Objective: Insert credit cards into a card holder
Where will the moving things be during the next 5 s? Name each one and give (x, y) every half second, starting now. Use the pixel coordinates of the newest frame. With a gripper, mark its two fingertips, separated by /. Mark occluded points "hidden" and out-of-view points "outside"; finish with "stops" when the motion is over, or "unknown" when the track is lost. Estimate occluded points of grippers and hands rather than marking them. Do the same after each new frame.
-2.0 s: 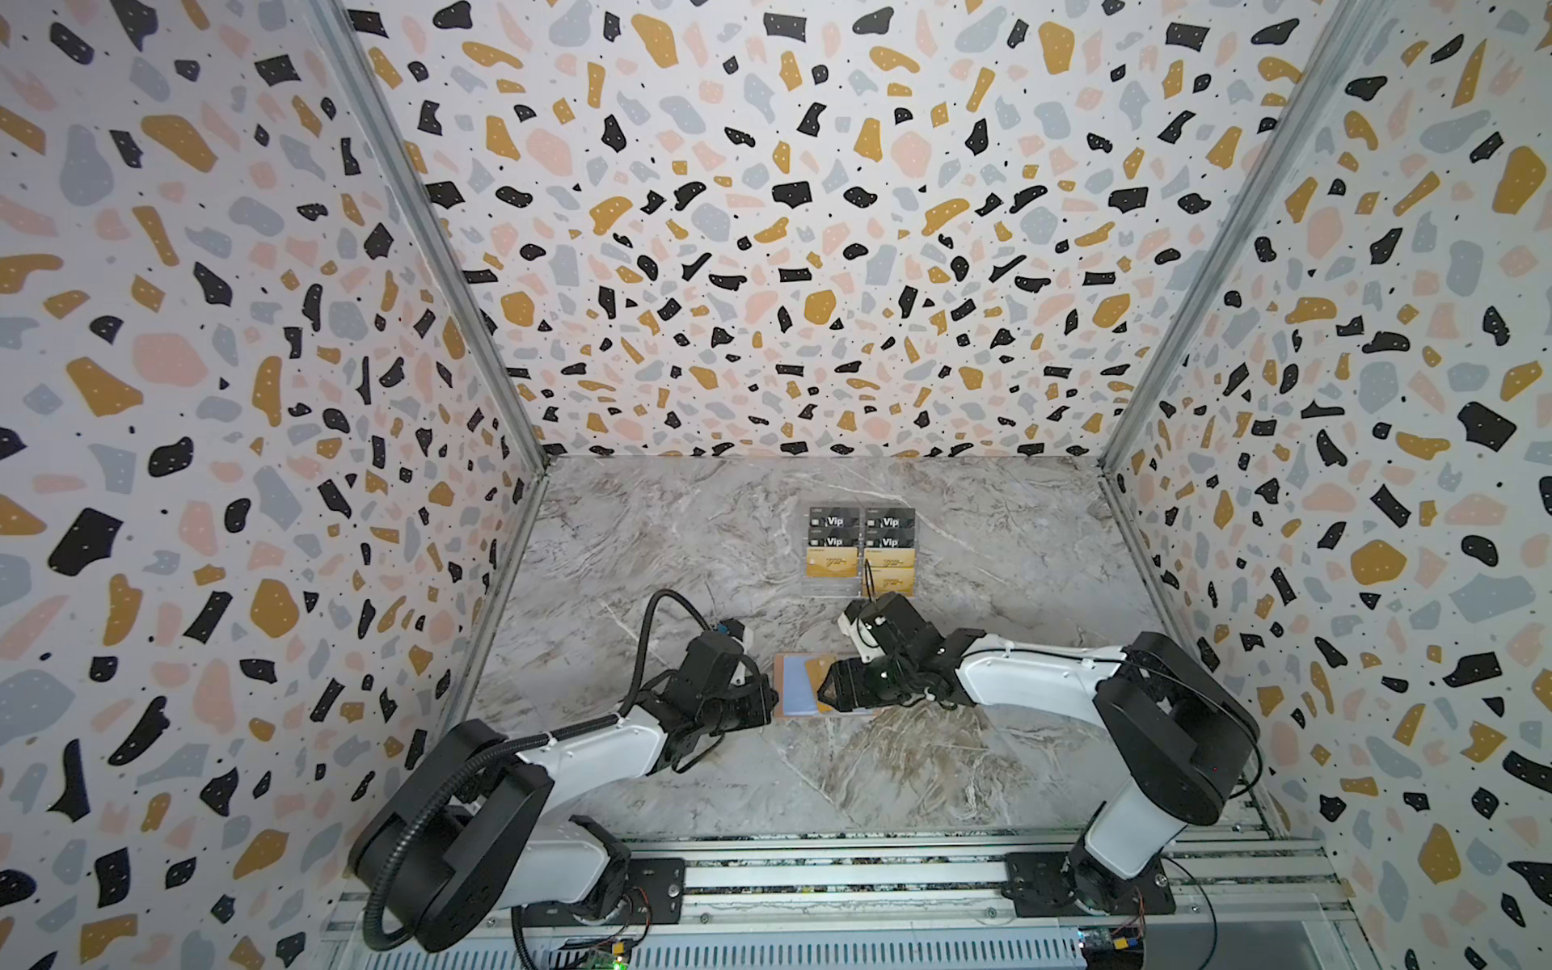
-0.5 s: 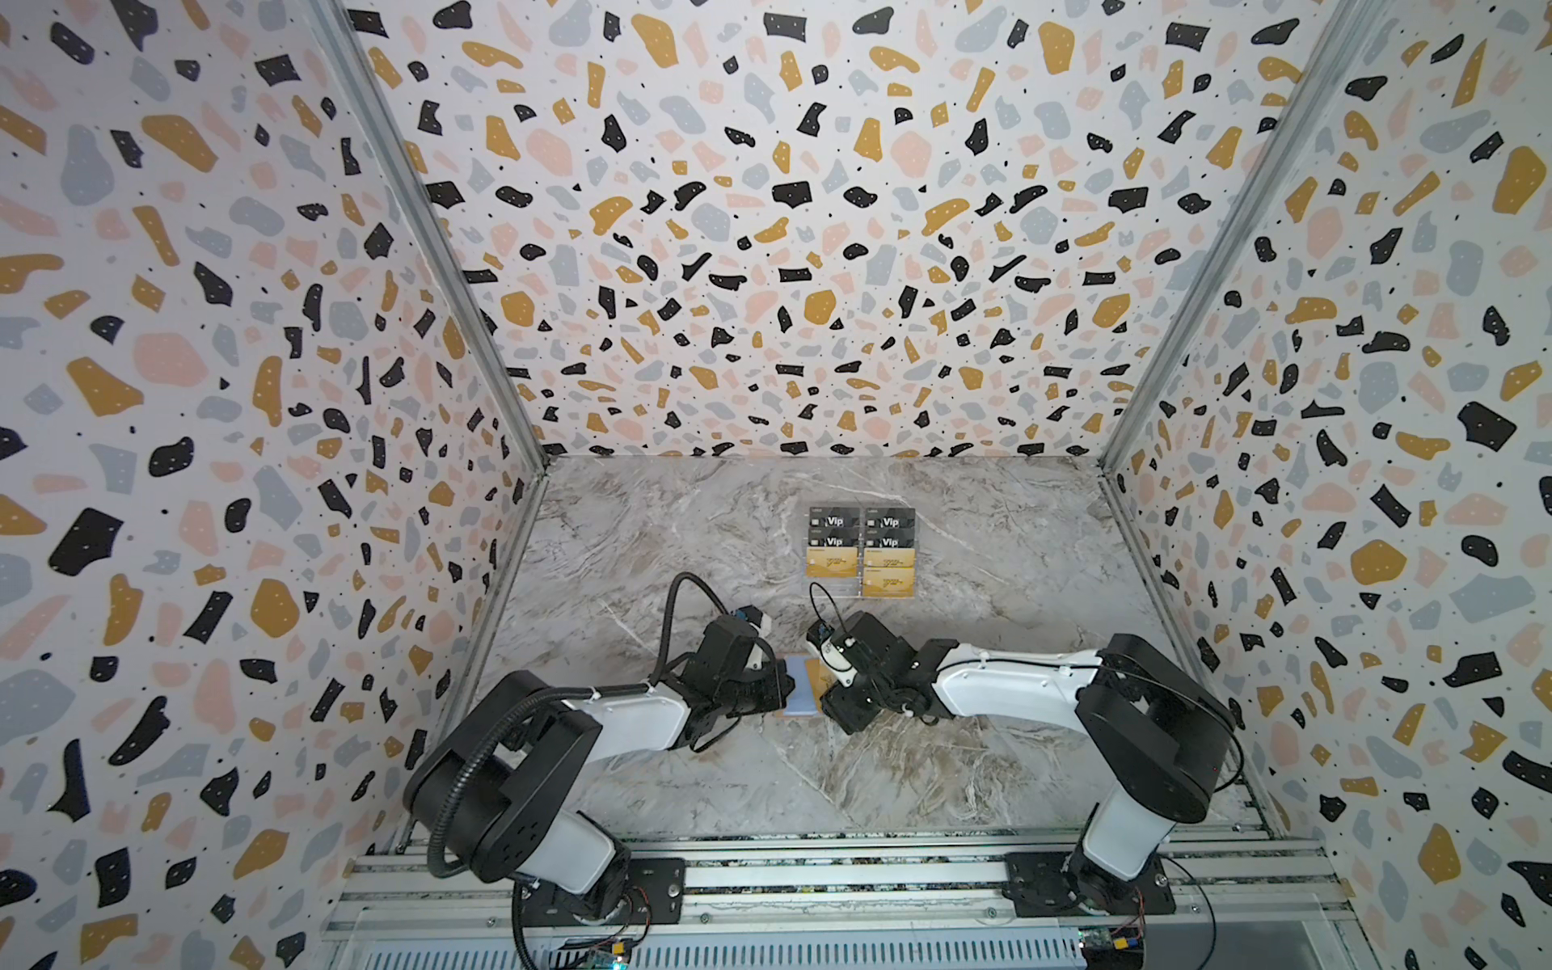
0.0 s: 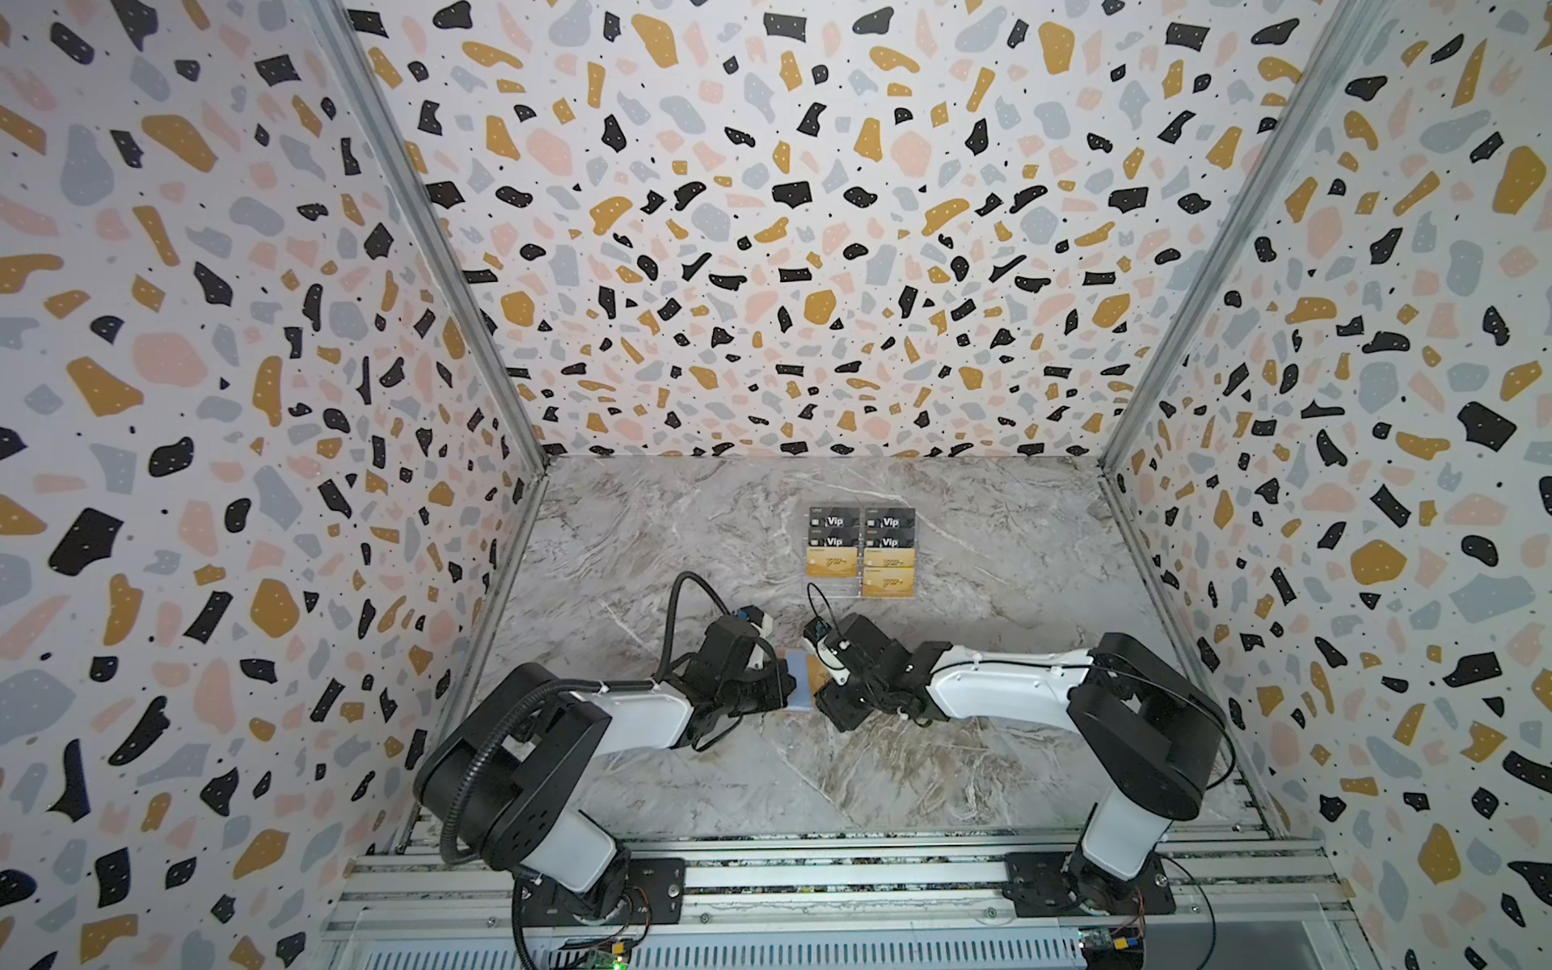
robot's left gripper: (794, 685)/(795, 684) (793, 683)/(794, 683) (770, 676)/(781, 674) (770, 683)/(780, 681) (773, 692)/(777, 691) (776, 695)/(779, 694) (771, 698)/(777, 696) (772, 695)/(778, 693) (774, 694)/(779, 693) (764, 695)/(776, 692) (763, 669)/(778, 666)
robot's right gripper: (818, 706)/(845, 681) (817, 694)/(848, 680) (811, 693)/(843, 683) (807, 695)/(840, 686) (797, 697)/(830, 690) (780, 707)/(811, 700) (790, 694)/(822, 686) (792, 699)/(822, 692) (787, 702)/(817, 695) (790, 700)/(820, 691) (792, 684)/(818, 673)

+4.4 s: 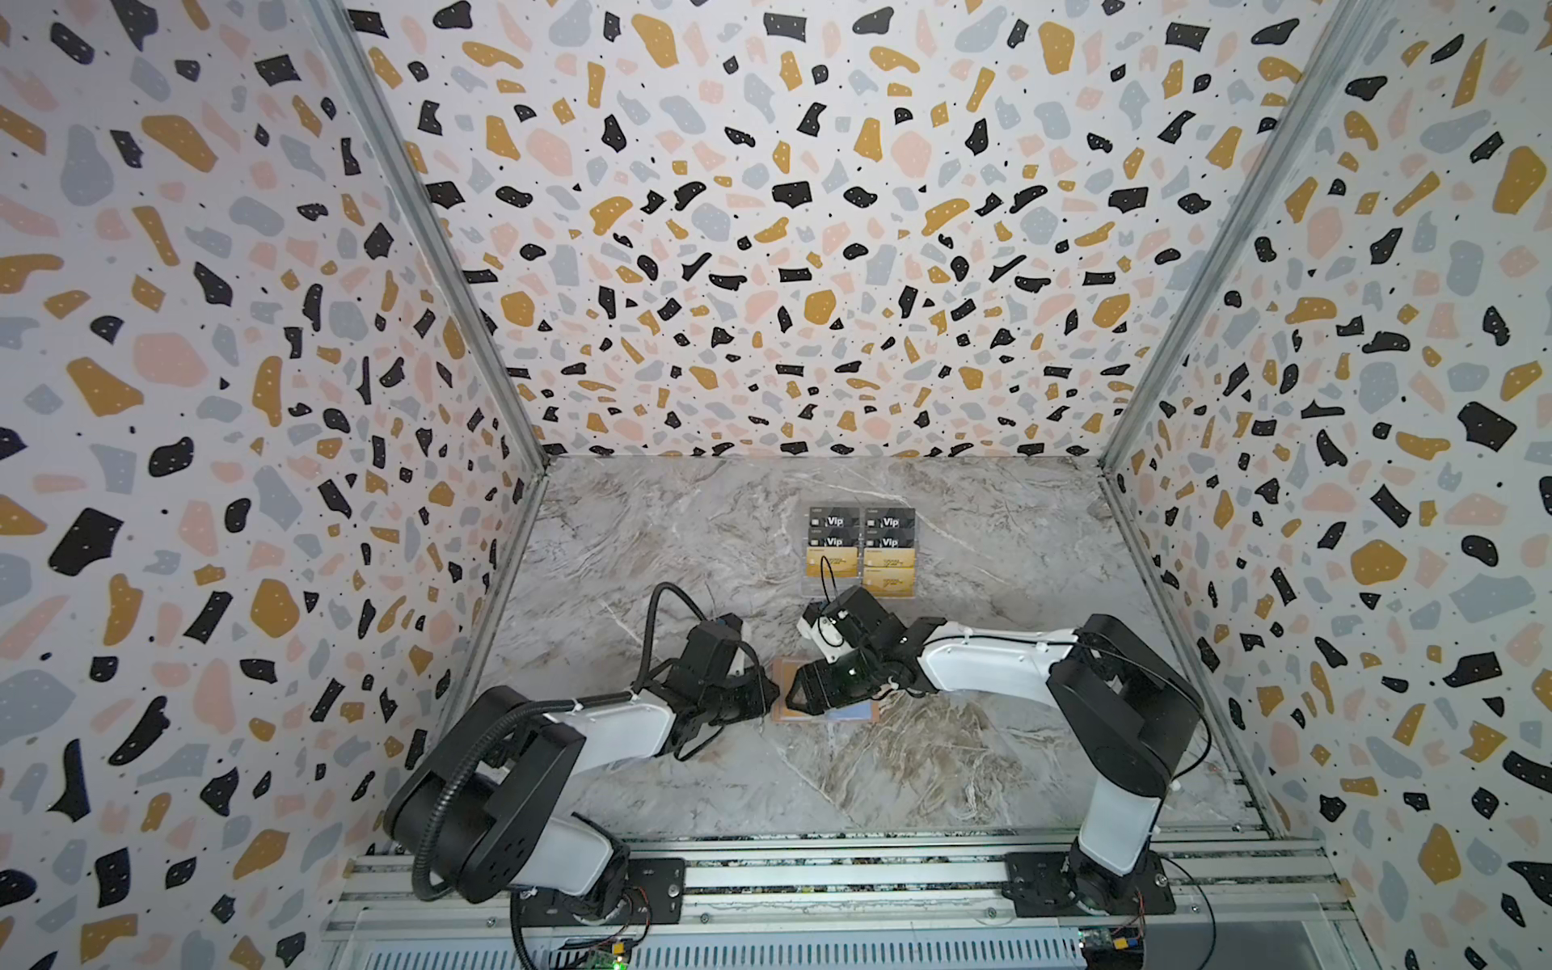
robot's left gripper: (771, 694)/(778, 692) (760, 682)/(775, 680) (782, 667)/(794, 665) (806, 678)/(817, 676) (824, 679)/(835, 677) (829, 684)/(840, 682) (831, 686)/(842, 684) stops
robot's right gripper: (787, 704)/(817, 695) (792, 690)/(819, 679) (819, 650)/(840, 642) (842, 632)/(858, 626) (839, 685)/(848, 683) (851, 690)/(859, 688) (851, 690)/(859, 688) (850, 690)/(858, 688) (861, 682)/(869, 680) (868, 680)/(876, 680) (860, 694)/(868, 693)

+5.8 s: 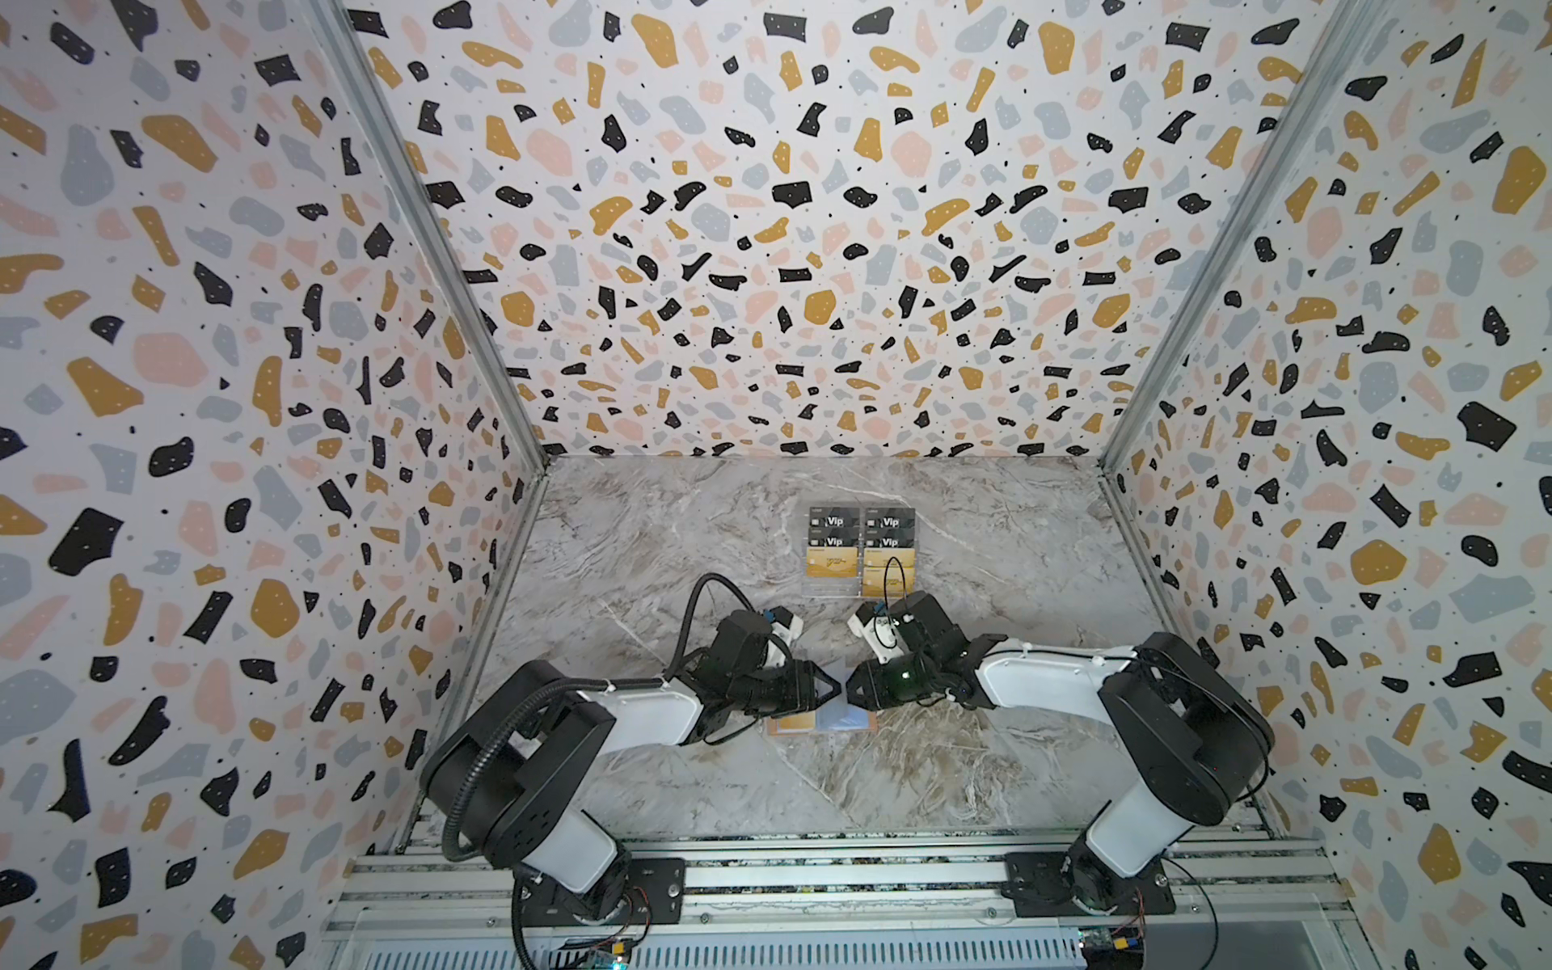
robot's left gripper: (818, 694)/(839, 690) (789, 671)/(806, 667) (771, 672)/(783, 669) (783, 688)/(790, 686) (792, 697)/(799, 695) (796, 680)/(805, 679) stops
robot's right gripper: (840, 696)/(847, 695) (824, 704)/(832, 703) (806, 711)/(812, 709) (803, 698)/(809, 697) (828, 594)/(848, 588) (857, 546)/(872, 536) (864, 568)/(876, 555) (871, 574)/(882, 561) stops

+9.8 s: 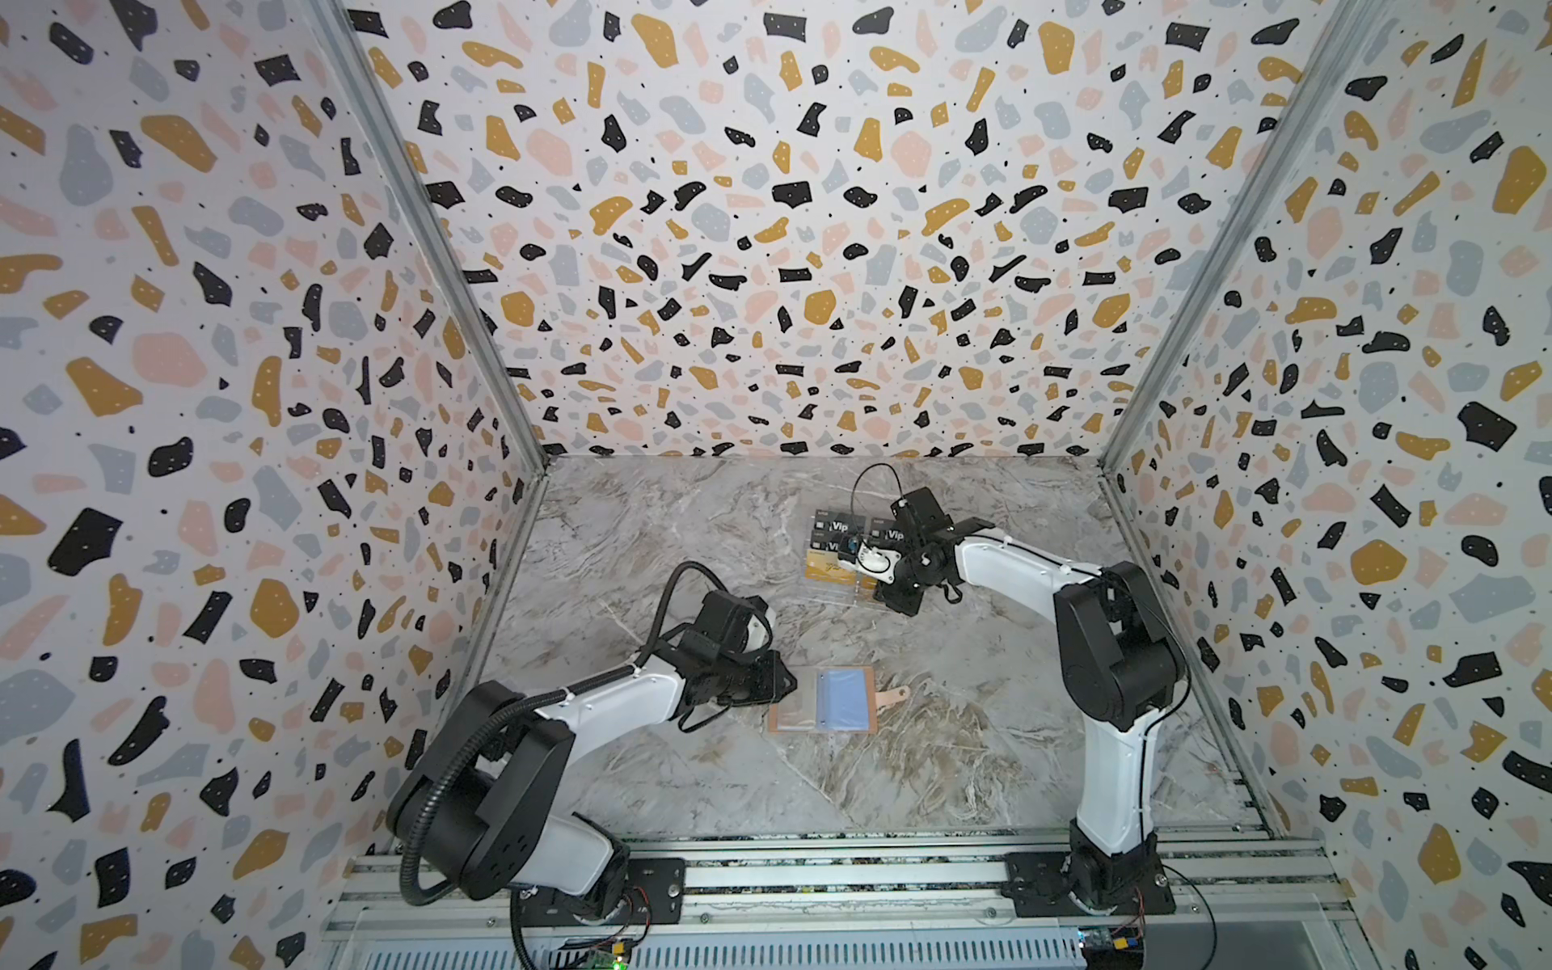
gold credit card: (883, 589) (880, 588) (871, 588) (831, 615) (828, 670) (825, 687) (830, 679) (833, 669) (832, 671) (832, 679) (833, 688)
robot's left gripper: (785, 686)/(795, 685) (782, 692)/(793, 690) (779, 690)/(790, 688) (753, 672)/(766, 669) (761, 677)/(773, 675) (765, 680)/(776, 679) (771, 684)/(779, 683) (777, 689)/(786, 688) stops
robot's right gripper: (875, 598)/(876, 594) (875, 590)/(875, 590) (870, 573)/(870, 572) (820, 616)/(820, 616) (820, 657)/(821, 657) (829, 675)/(829, 675) (830, 667)/(830, 667) (834, 659)/(835, 659) (834, 660)/(834, 660) (835, 670)/(835, 670) (836, 677)/(836, 677)

